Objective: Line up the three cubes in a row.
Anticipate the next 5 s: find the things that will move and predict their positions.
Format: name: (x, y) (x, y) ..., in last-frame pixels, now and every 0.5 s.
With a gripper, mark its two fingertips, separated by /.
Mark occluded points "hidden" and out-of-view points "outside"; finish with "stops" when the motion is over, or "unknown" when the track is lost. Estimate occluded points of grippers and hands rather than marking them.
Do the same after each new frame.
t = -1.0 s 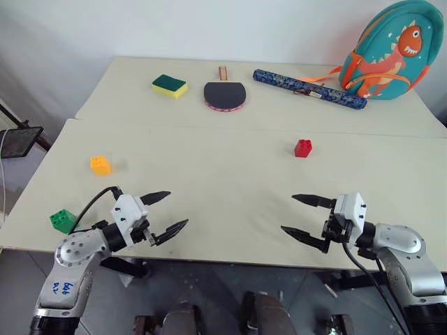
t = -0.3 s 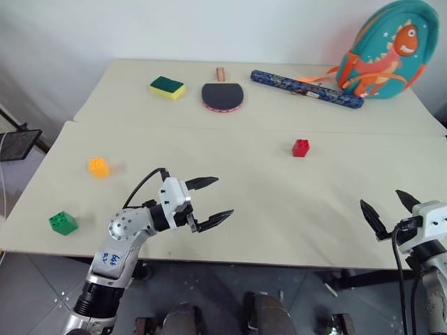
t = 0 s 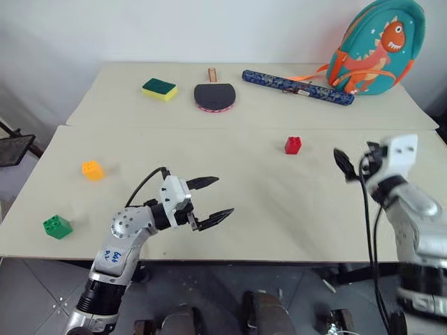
red toy cube: (293, 145) (299, 146) (281, 144) (263, 194) (260, 205) (262, 206) (261, 206) (261, 207) (263, 207) (264, 207) (260, 206)
green toy cube: (58, 227) (60, 225) (55, 229) (58, 227) (60, 226) (62, 223) (59, 226) (90, 216) (172, 188) (207, 201) (209, 205)
left gripper: (219, 179)/(235, 209) (210, 181)/(226, 210) (203, 181)/(219, 209) (189, 193)/(205, 220) (128, 221)/(155, 233) (36, 264)/(80, 253) (35, 237)/(74, 225) (79, 213)/(100, 210) (169, 181)/(180, 196) (208, 193)/(211, 208) (178, 189)/(186, 217)
right gripper: (367, 142)/(335, 149) (309, 140)/(285, 147) (287, 140)/(274, 147) (262, 187)/(256, 203) (253, 191)/(255, 219) (251, 183)/(257, 223) (247, 188)/(254, 229) (256, 187)/(261, 228) (285, 181)/(284, 219) (292, 189)/(286, 226) (284, 184)/(278, 220)

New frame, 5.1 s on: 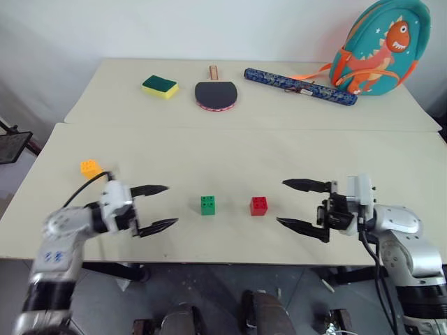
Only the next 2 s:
yellow toy cube: (92, 170) (101, 165) (94, 167) (118, 174) (158, 194)
left gripper: (169, 188)/(179, 219) (52, 229)/(87, 223) (71, 168)/(105, 163) (109, 171)/(131, 175) (156, 189)/(163, 203)
right gripper: (282, 182)/(276, 218) (262, 170)/(254, 208) (258, 171)/(251, 209) (264, 176)/(257, 214) (275, 182)/(267, 219)

